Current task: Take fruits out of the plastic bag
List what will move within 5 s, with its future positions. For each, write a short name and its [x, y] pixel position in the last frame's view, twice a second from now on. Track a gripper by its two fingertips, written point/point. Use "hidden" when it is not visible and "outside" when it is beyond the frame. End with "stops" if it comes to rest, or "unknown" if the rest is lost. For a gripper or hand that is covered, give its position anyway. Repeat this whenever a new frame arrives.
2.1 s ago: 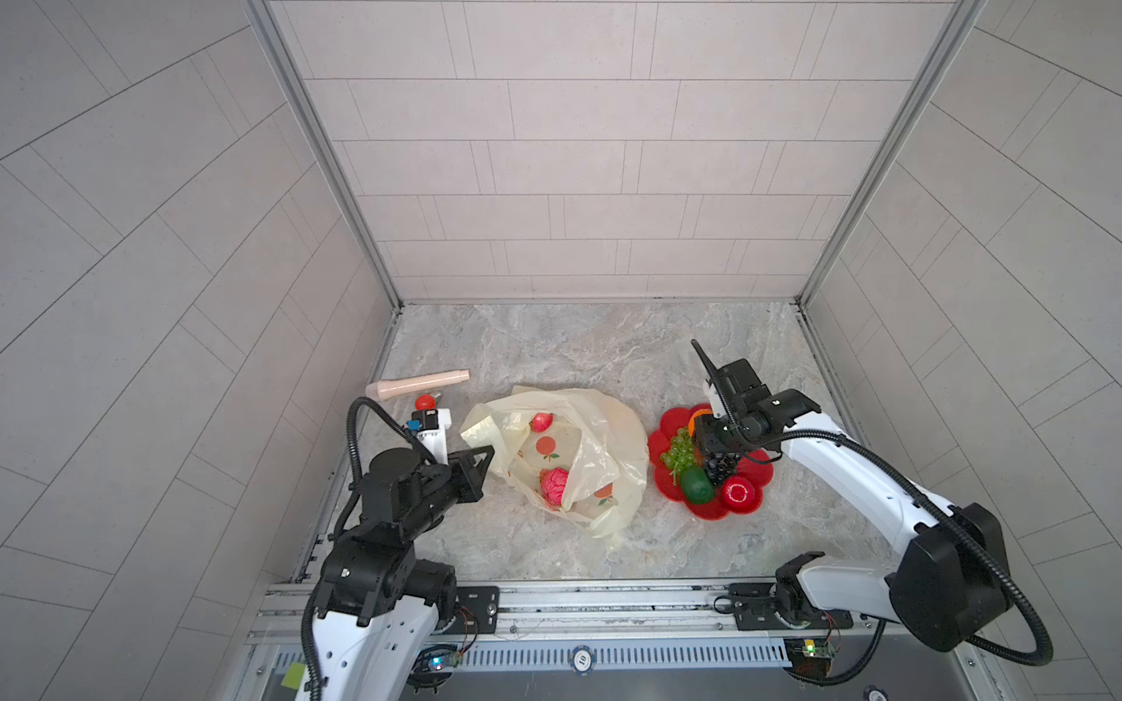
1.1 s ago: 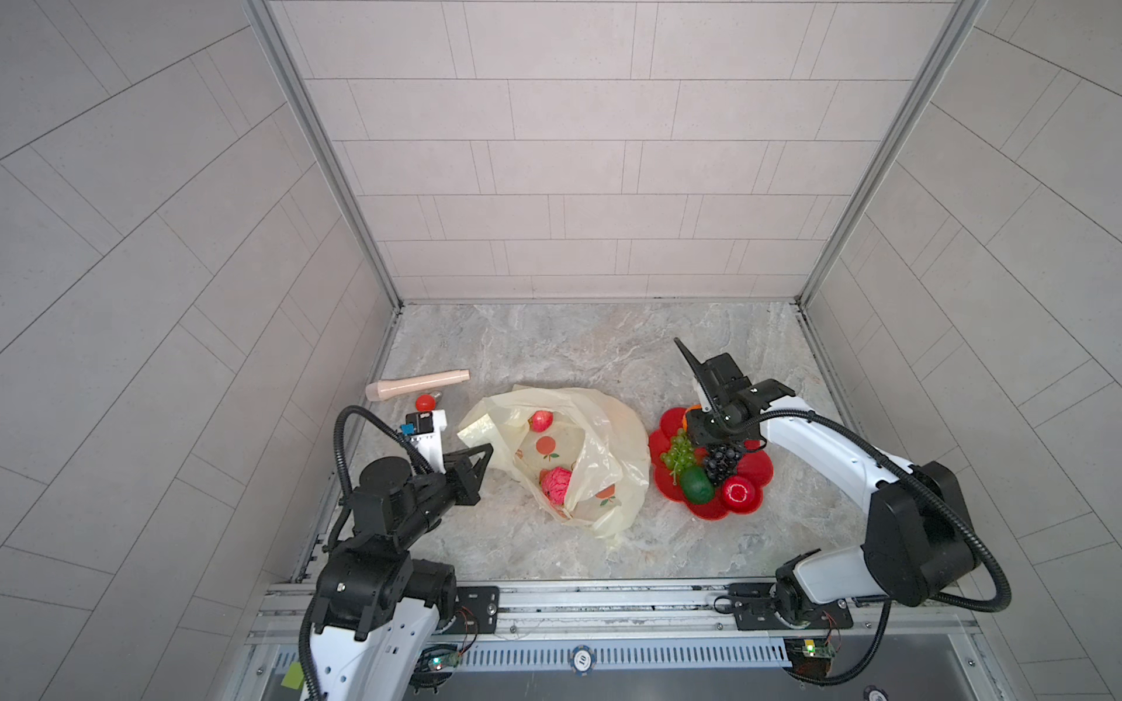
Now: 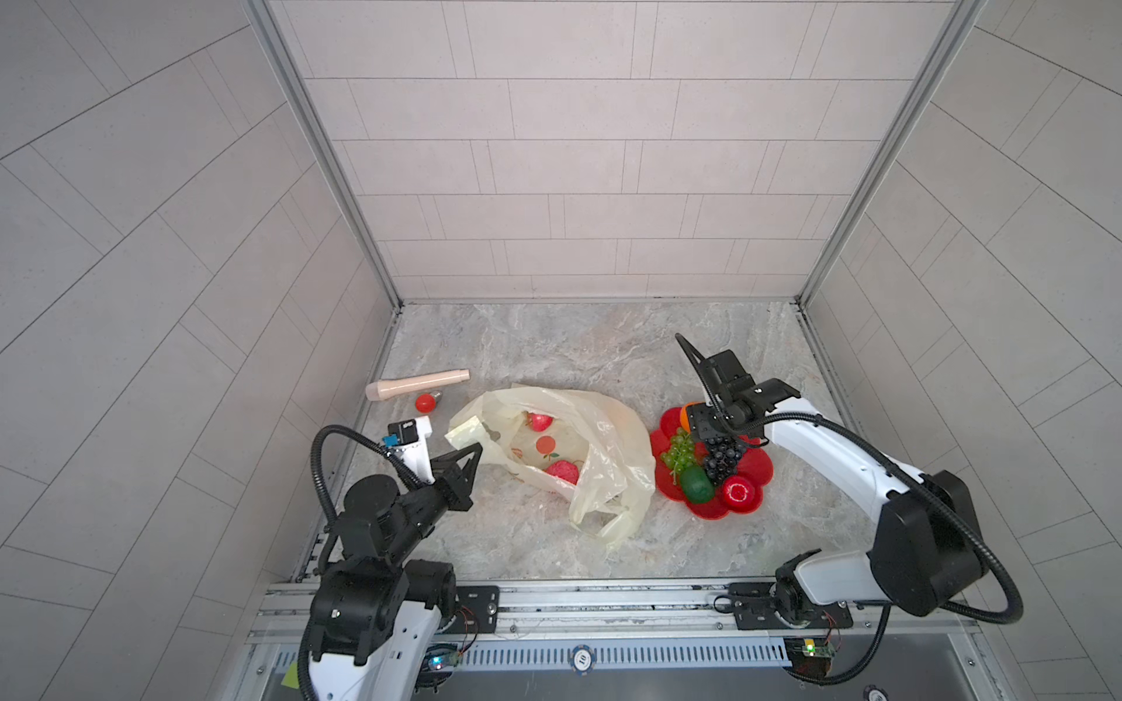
left gripper: [479, 443]/[482, 447] [474, 440]/[477, 443] [476, 440]/[479, 444] [479, 443]/[483, 446] [484, 451]/[488, 455] [486, 472]/[490, 476] [483, 487]/[486, 490] [490, 489]/[494, 492] [491, 492]/[494, 496] [492, 472]/[495, 475] [501, 451]/[503, 455]
right gripper: [692, 435]/[692, 405] [695, 421]/[693, 392] [674, 417]/[669, 389] [625, 425]/[610, 399] [560, 456]/[540, 433] [551, 458]/[536, 434] [574, 447]/[564, 422] [560, 489]/[558, 460] [574, 501]/[574, 469] [567, 479]/[564, 450] [569, 469]/[564, 440]

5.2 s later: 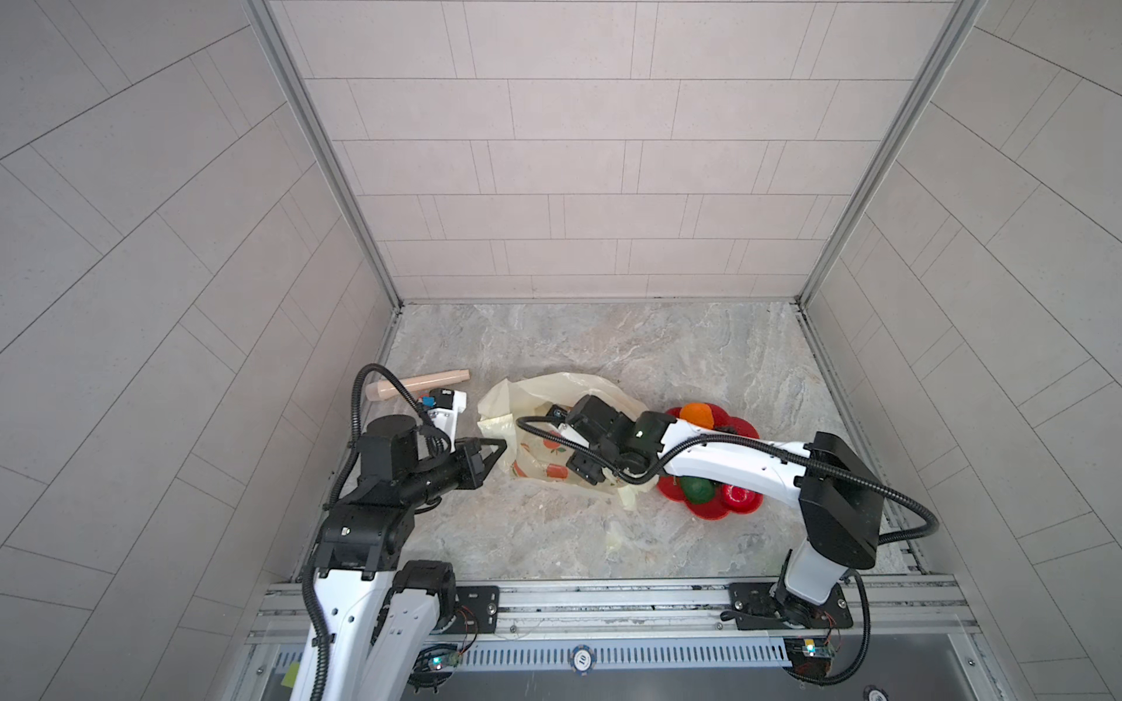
pink dragon fruit: hidden [586, 440] hidden [589, 442] hidden hidden hidden hidden [555, 423] [530, 426] [539, 411]
left gripper: [505, 442]/[507, 445] [505, 456]/[507, 461] [502, 466]/[505, 470] [501, 468]/[505, 473] [501, 468]/[505, 473] [500, 467]/[504, 472] [500, 466]/[503, 471] [499, 465]/[502, 471] stops
right gripper: [570, 464]/[564, 435] [579, 508]/[575, 473] [571, 489]/[568, 457] [566, 488]/[565, 456] [563, 473]/[563, 443] [567, 462]/[567, 432] [572, 452]/[572, 421] [567, 445]/[565, 415] [553, 440]/[555, 410] [526, 442]/[540, 411] [531, 427]/[552, 396]

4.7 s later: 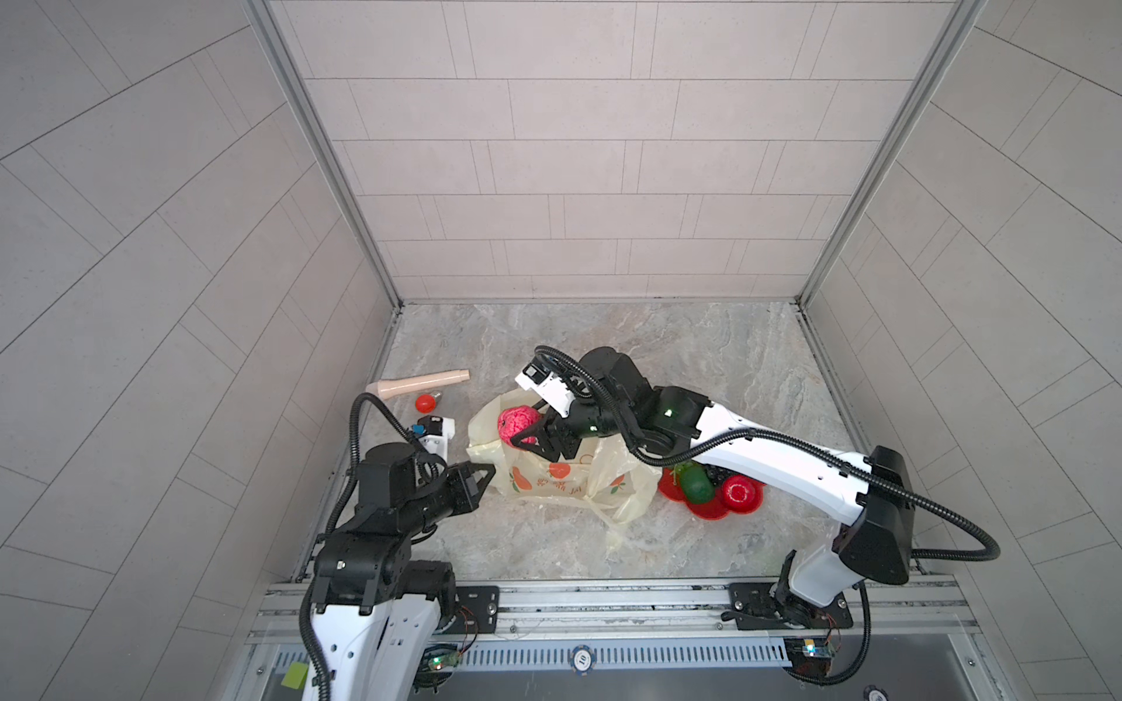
pale yellow plastic bag: [563, 452] [566, 450] [575, 439] [582, 432] [582, 438] [587, 447] stops
pink dragon fruit: [519, 426] [556, 398] [653, 377] [724, 361] hidden hidden [698, 450] [690, 450] [685, 452] [683, 452] hidden
left gripper: [493, 464]/[496, 468] [493, 457]/[494, 463] [522, 427]/[524, 432] [542, 410]/[544, 414] [535, 426]/[538, 429] [527, 436]/[531, 440] [526, 442]/[528, 446] stops
right gripper: [514, 442]/[531, 410] [547, 414]/[570, 384] [644, 391]/[666, 365] [713, 387]/[732, 362] [705, 426]/[716, 400] [696, 444]/[706, 418] [691, 454]/[699, 428] [683, 461]/[688, 431] [678, 461]/[674, 430] [651, 454]/[632, 426] [590, 481]/[570, 462]

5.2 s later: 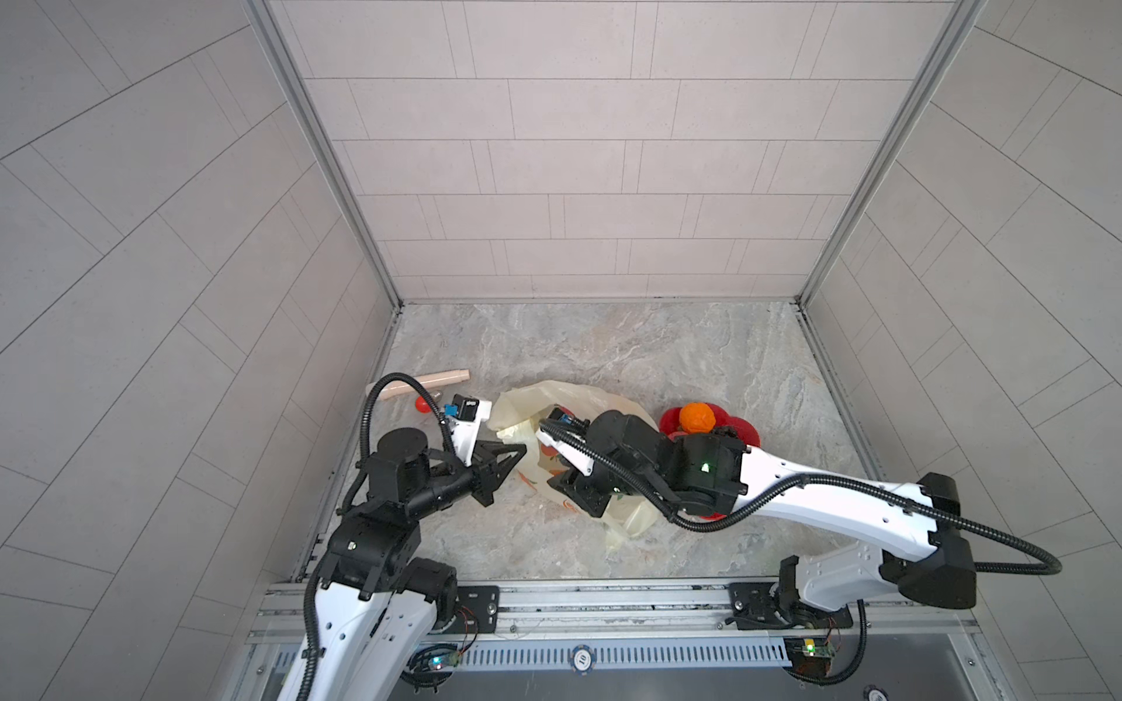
pale yellow plastic bag: [582, 452] [581, 454] [579, 454] [574, 445] [570, 435] [571, 427] [573, 420] stops
right gripper: [566, 496]/[549, 480] [587, 483]/[575, 460] [602, 475]/[590, 449] [591, 457]/[579, 432] [577, 437]/[564, 413] [575, 416]/[563, 392] [570, 415]/[560, 389] [567, 407]/[557, 383] [562, 402]/[554, 379] stops

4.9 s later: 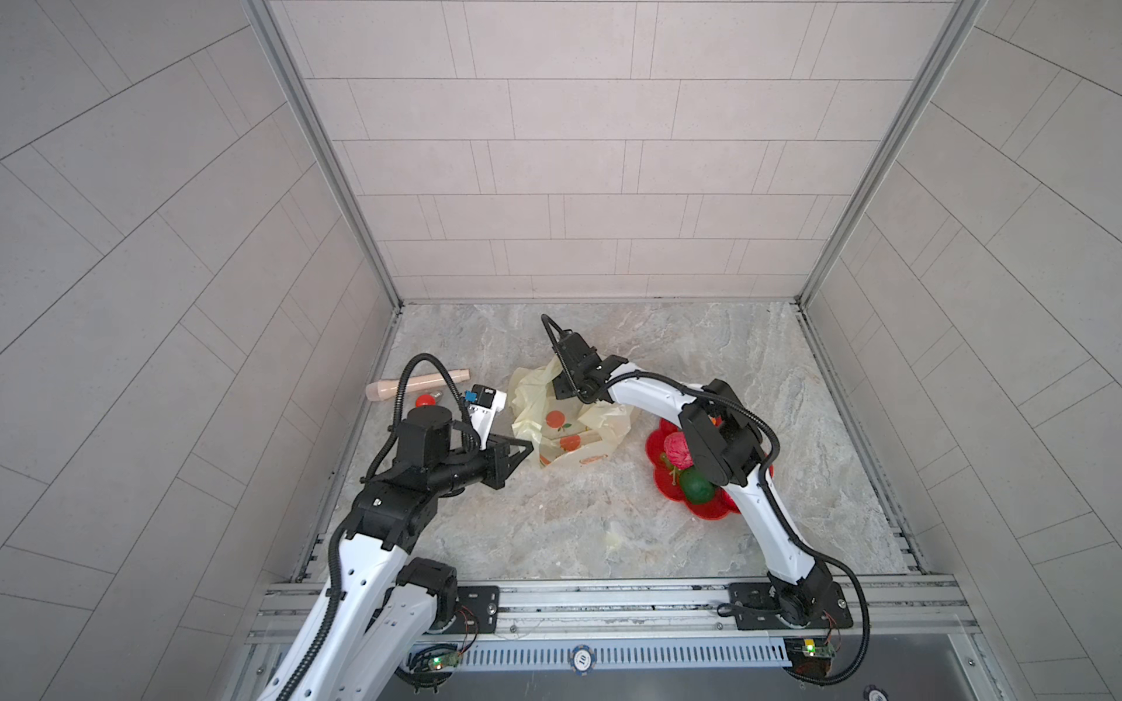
pinkish-red peach: hidden hidden [563, 400] [561, 395] [574, 387] [645, 390] [714, 408] [725, 429] [719, 438] stops
right gripper: [559, 400]/[561, 377] [558, 406]/[566, 383] [558, 412]/[571, 390] [555, 409]/[572, 387] [567, 401]/[586, 379] [636, 403]/[657, 382] [705, 420]/[725, 403] [716, 439]/[736, 423] [709, 446]/[730, 431] stops

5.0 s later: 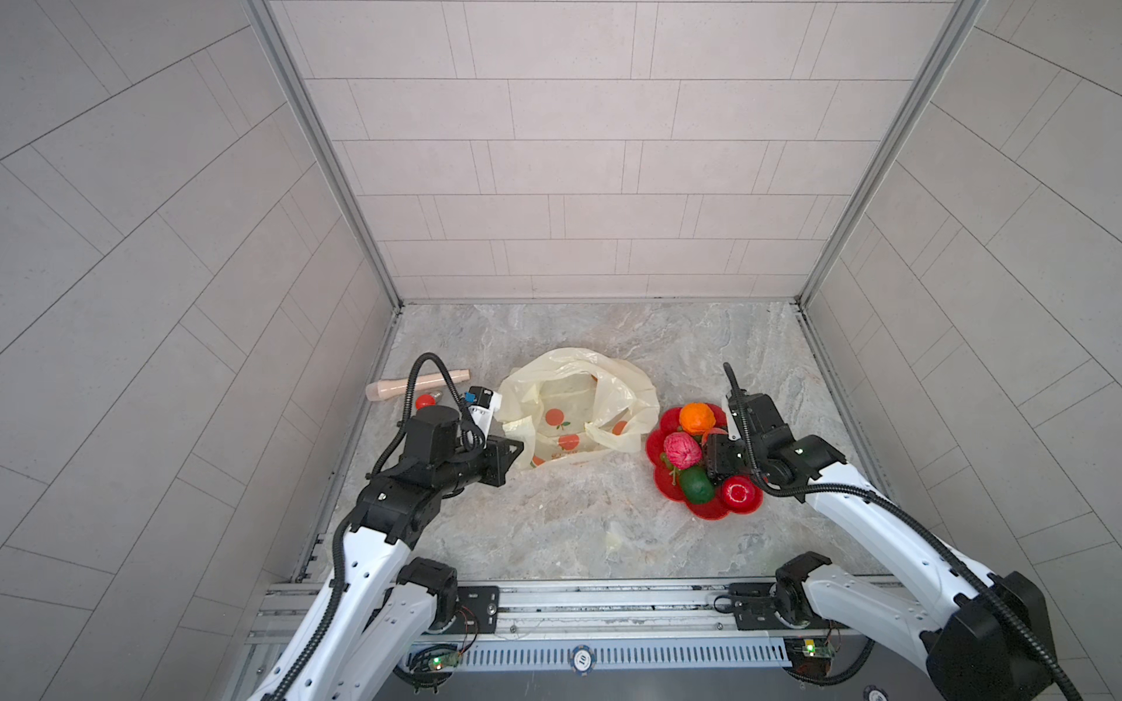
right gripper: [707, 450]/[724, 433] [705, 450]/[722, 433] [700, 454]/[719, 429] [702, 454]/[719, 428] [689, 445]/[694, 419] [603, 440]/[592, 416] [555, 438]/[540, 414] [566, 423]/[553, 399] [580, 401]/[568, 379] [583, 401]/[571, 379] [593, 405]/[581, 382]

